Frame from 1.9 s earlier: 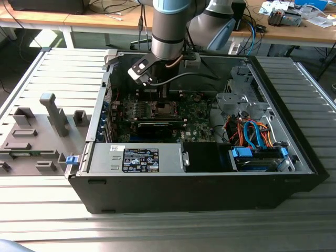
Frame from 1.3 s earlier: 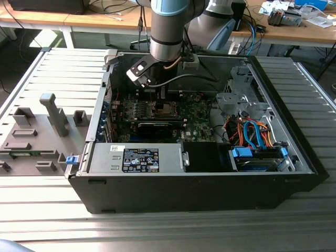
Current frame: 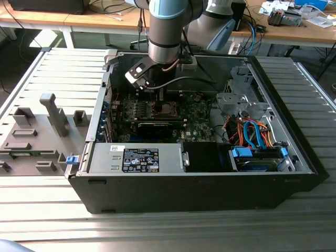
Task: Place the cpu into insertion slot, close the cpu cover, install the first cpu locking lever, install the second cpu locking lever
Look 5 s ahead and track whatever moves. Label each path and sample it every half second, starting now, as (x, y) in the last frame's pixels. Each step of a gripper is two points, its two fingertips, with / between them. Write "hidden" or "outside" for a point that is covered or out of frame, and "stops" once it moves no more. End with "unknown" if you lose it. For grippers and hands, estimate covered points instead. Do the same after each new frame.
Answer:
gripper: (159, 110)/(159, 110) (158, 110)/(158, 110) (158, 111)/(158, 111) (159, 111)/(159, 110) (161, 110)/(161, 110) (162, 109)/(162, 109) (163, 109)/(163, 108) (164, 107)/(164, 107) (164, 105)/(164, 105) (164, 103)/(164, 103) (164, 102)/(164, 102)

